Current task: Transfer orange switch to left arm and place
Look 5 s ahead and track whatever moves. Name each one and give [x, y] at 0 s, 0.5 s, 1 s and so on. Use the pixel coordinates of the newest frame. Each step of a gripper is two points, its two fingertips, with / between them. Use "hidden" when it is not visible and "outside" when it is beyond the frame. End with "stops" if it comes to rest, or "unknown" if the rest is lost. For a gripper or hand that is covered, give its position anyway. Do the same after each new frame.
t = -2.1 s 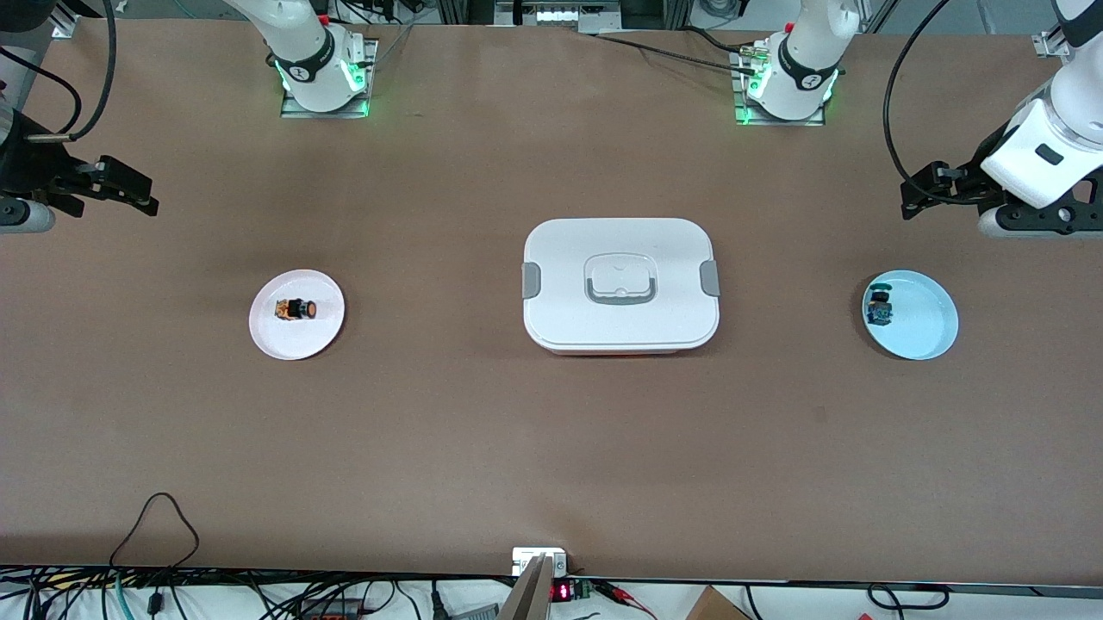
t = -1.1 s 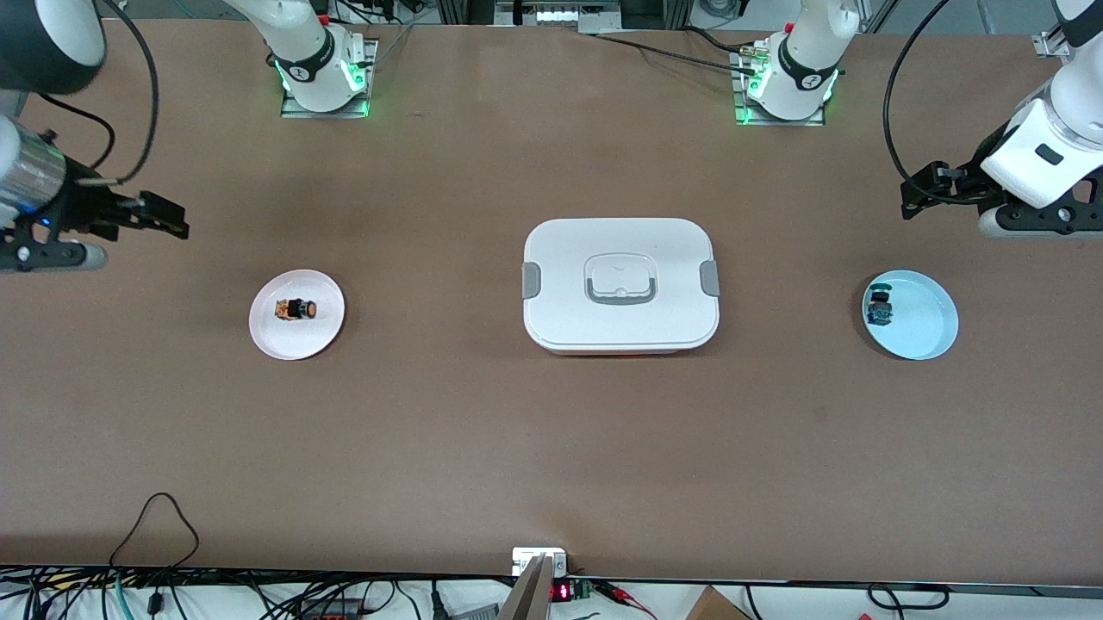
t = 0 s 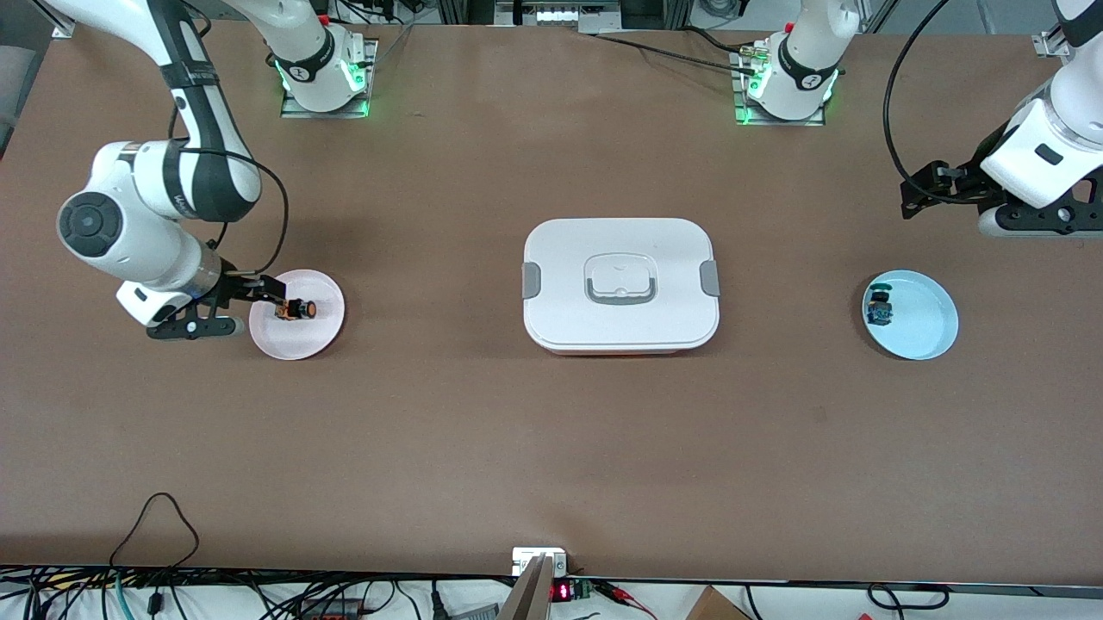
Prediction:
orange and black switch: [296, 310] [296, 310] [296, 310] [296, 310] [297, 309] [300, 306] [301, 303] [300, 300] [280, 304] [329, 286] [401, 261]
robot's right gripper: [228, 303]/[278, 301] [246, 299]/[293, 297] [265, 305]/[309, 302] [271, 310]/[315, 308] [274, 312]/[317, 311] [278, 310]/[319, 308] [283, 307]/[315, 306] [284, 307]/[317, 303] [261, 310]/[298, 300] [295, 327]/[326, 297] [392, 299]/[412, 250]

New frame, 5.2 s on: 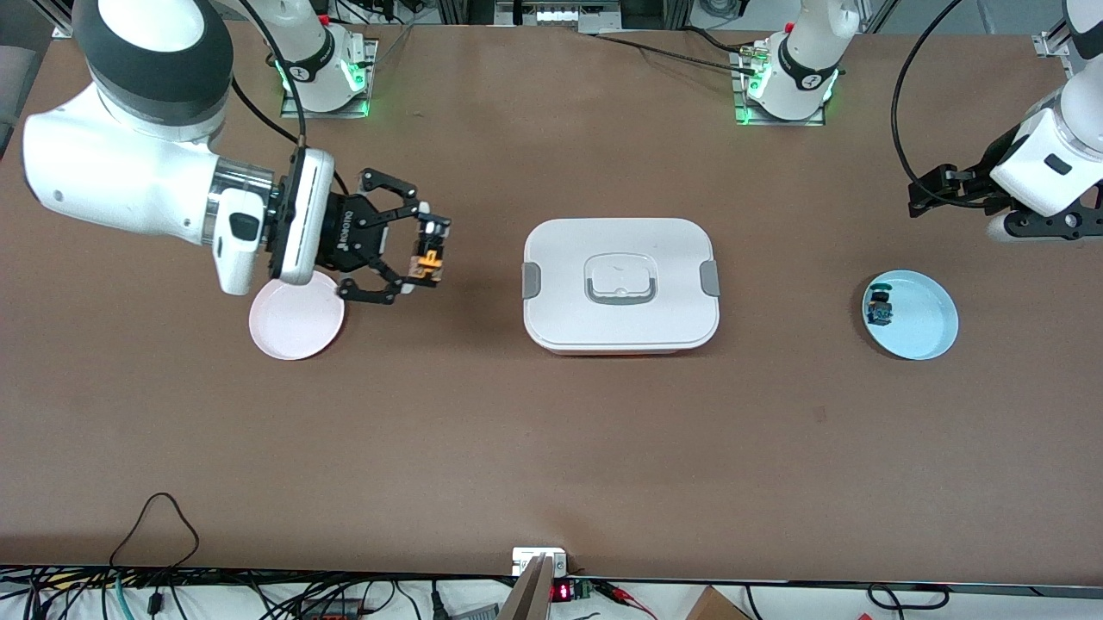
orange and black switch: [429, 251] [502, 207] [567, 172] [598, 163] [606, 164] [608, 169] [608, 170] [608, 171] [608, 172] [646, 197] [695, 229]
robot's left gripper: [913, 211]/[982, 209] [857, 193]/[917, 198] [803, 142]/[831, 163] [761, 156]/[757, 182] [651, 160]/[653, 184] [634, 163]/[635, 194] [613, 163]/[613, 189] [597, 169]/[598, 186] [597, 170]/[599, 186] [606, 177]/[607, 194] [672, 226]/[681, 241]
robot's right gripper: [435, 282]/[446, 228] [518, 237]/[517, 182] [589, 200]/[582, 144] [618, 193]/[610, 137] [622, 196]/[616, 139] [626, 197]/[619, 142] [625, 198]/[619, 142] [625, 198]/[619, 143] [625, 201]/[618, 141] [617, 212]/[610, 137] [530, 277]/[535, 201]

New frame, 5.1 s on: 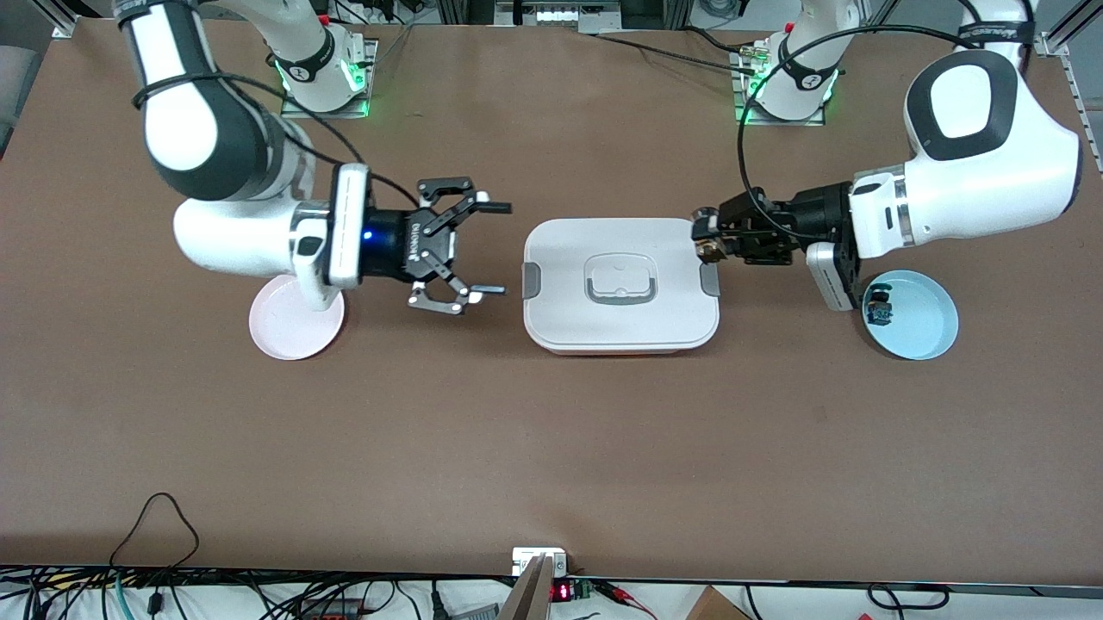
orange and black switch: [707, 236] [789, 262] hidden hidden hidden hidden hidden [937, 321] [932, 318] stops
robot's left gripper: [693, 234]/[705, 249] [786, 261]/[805, 276] [892, 280]/[905, 301] [950, 294]/[955, 316] [961, 316]/[964, 338] [962, 317]/[965, 339] [959, 317]/[961, 338] [929, 311]/[930, 331] [926, 310]/[927, 329] [924, 300]/[924, 332] [945, 284]/[946, 332]
robot's right gripper: [505, 287]/[509, 212] [443, 298]/[448, 229] [434, 280]/[451, 233] [355, 275]/[396, 251] [230, 256]/[289, 241] [138, 271]/[201, 267] [133, 274]/[192, 271] [139, 267]/[200, 262] [122, 258]/[186, 252] [125, 244]/[188, 239] [116, 230]/[181, 224]

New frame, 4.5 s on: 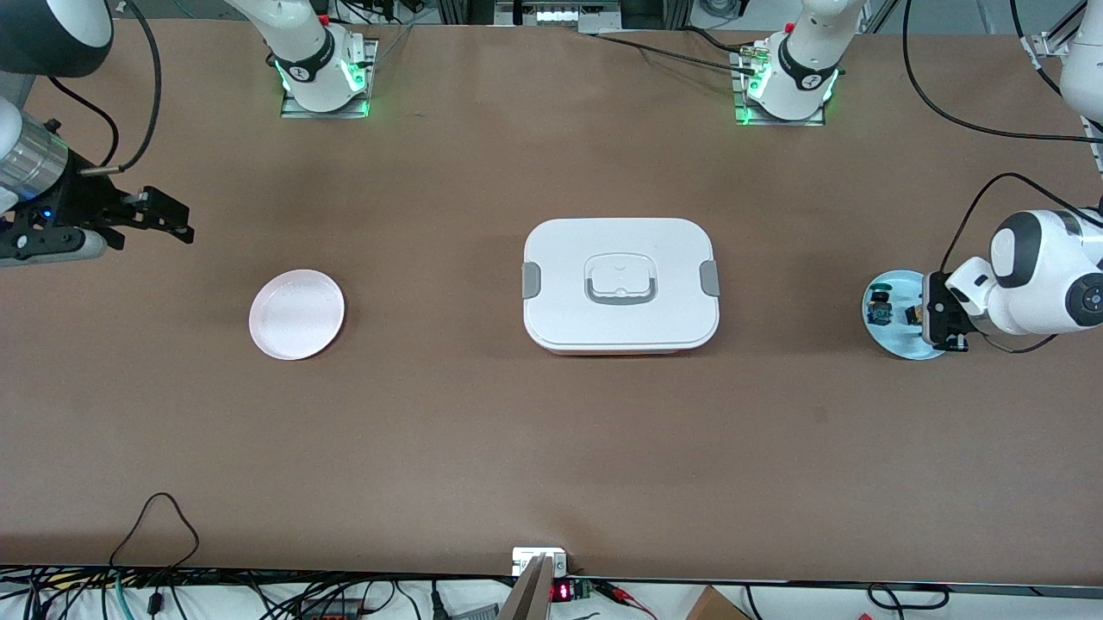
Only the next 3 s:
robot's left gripper: [924, 300]/[924, 332] [946, 284]/[946, 331] [973, 249]/[995, 302] [952, 229]/[1001, 272] [916, 248]/[984, 264] [920, 259]/[991, 262] [911, 243]/[980, 243]
robot's right gripper: [125, 244]/[188, 238] [116, 230]/[181, 224] [109, 218]/[175, 212] stops

